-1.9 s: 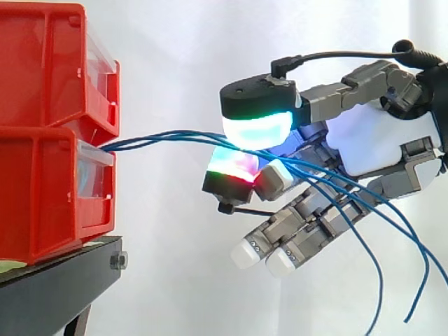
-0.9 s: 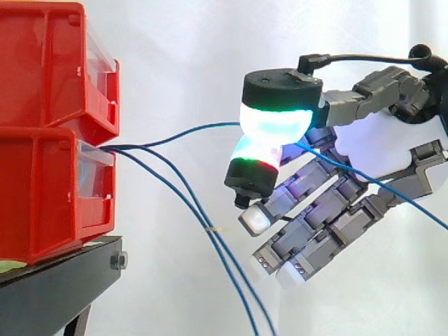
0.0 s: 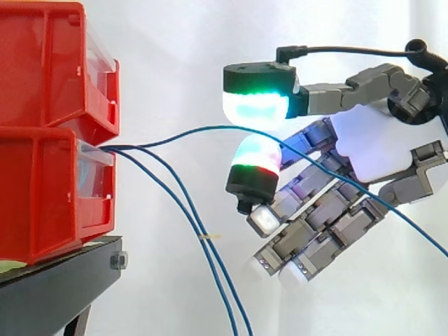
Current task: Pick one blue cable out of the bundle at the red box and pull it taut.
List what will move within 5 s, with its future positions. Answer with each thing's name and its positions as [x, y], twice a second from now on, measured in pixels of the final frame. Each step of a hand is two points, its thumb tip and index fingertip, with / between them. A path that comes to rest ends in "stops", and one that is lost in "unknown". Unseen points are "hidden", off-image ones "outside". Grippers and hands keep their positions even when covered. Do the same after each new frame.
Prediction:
blue cable: [288, 147] [290, 150] [292, 154] [288, 151] [281, 146] [280, 145] stops
blue cable with yellow tape: [203, 229] [198, 230] stops
blue cable with yellow tape: [197, 230] [192, 231] stops
five-fingered robot hand: [245, 116]/[258, 145] [247, 114]/[258, 147] [249, 112]/[259, 149] [251, 118]/[259, 149] [252, 125]/[259, 150] [252, 127]/[259, 150] [252, 127]/[260, 151] [252, 128]/[261, 152] [252, 131]/[262, 153] [253, 133]/[263, 154] [265, 133]/[274, 153]

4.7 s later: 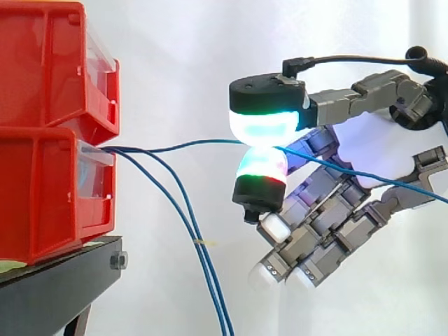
blue cable: [277, 148] [277, 144] [277, 141] [277, 137] [277, 128] [277, 119] [277, 111] stops
blue cable with yellow tape: [197, 230] [193, 230] [188, 229] [184, 228] [179, 229] [174, 229] [169, 230] stops
blue cable with yellow tape: [191, 232] [186, 232] [181, 232] [176, 232] [173, 232] [169, 232] stops
five-fingered robot hand: [253, 134]/[263, 155] [273, 132]/[281, 152] [292, 130]/[298, 150] [311, 128]/[316, 147] [307, 121]/[308, 140] [303, 114]/[300, 132] [300, 108]/[294, 126] stops

